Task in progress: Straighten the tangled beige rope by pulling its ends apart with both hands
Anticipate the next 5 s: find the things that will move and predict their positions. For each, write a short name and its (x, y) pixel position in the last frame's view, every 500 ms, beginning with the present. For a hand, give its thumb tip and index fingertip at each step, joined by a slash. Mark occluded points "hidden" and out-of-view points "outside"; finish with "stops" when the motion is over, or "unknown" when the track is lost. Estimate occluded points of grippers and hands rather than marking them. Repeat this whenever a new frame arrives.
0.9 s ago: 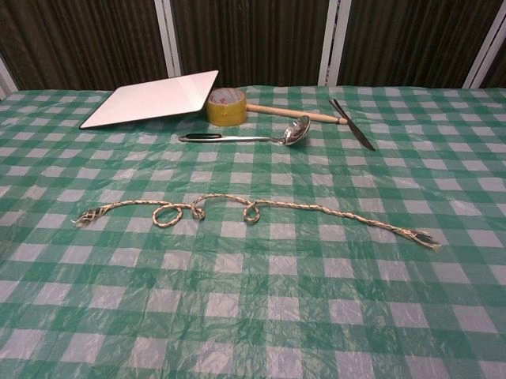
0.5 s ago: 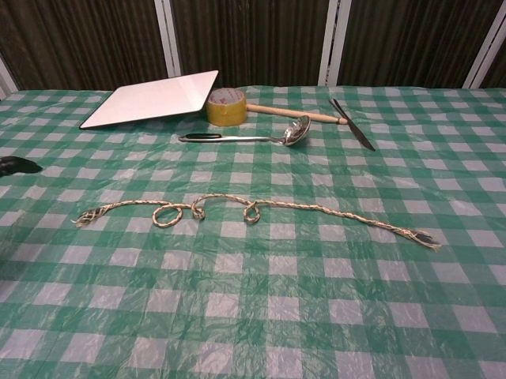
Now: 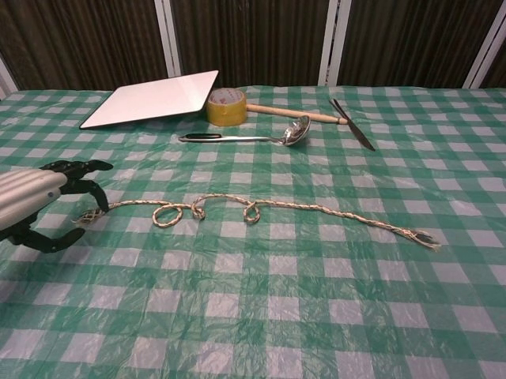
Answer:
left robot hand: (83, 231)/(106, 211) (93, 224)/(111, 202) (96, 221)/(107, 204) (95, 221)/(98, 210) (94, 220)/(94, 212) (91, 216)/(91, 209) (87, 212)/(87, 205) (83, 210)/(83, 203) (80, 211)/(80, 204) (78, 211)/(78, 204) (71, 206)/(71, 199)
right robot hand: outside outside outside outside outside (504, 207)/(504, 180) (460, 215)/(448, 189) (414, 233)/(397, 211) (413, 244)/(401, 228) (411, 238)/(407, 229) (427, 226)/(428, 220)

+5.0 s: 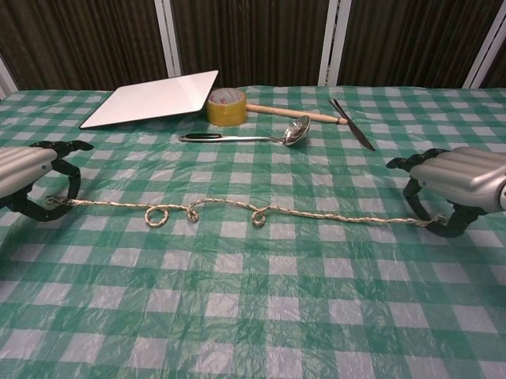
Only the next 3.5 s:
beige braided rope: (245, 210) (259, 205) (275, 201) (277, 208) (281, 216) stops
left robot hand: (71, 206)/(71, 199) (36, 182)/(37, 175) (28, 193)/(28, 186) (31, 197)/(31, 189) (38, 205)/(39, 197) (35, 199)/(60, 148) outside outside
right robot hand: (427, 226)/(428, 220) (498, 193)/(500, 186) outside outside outside outside outside outside

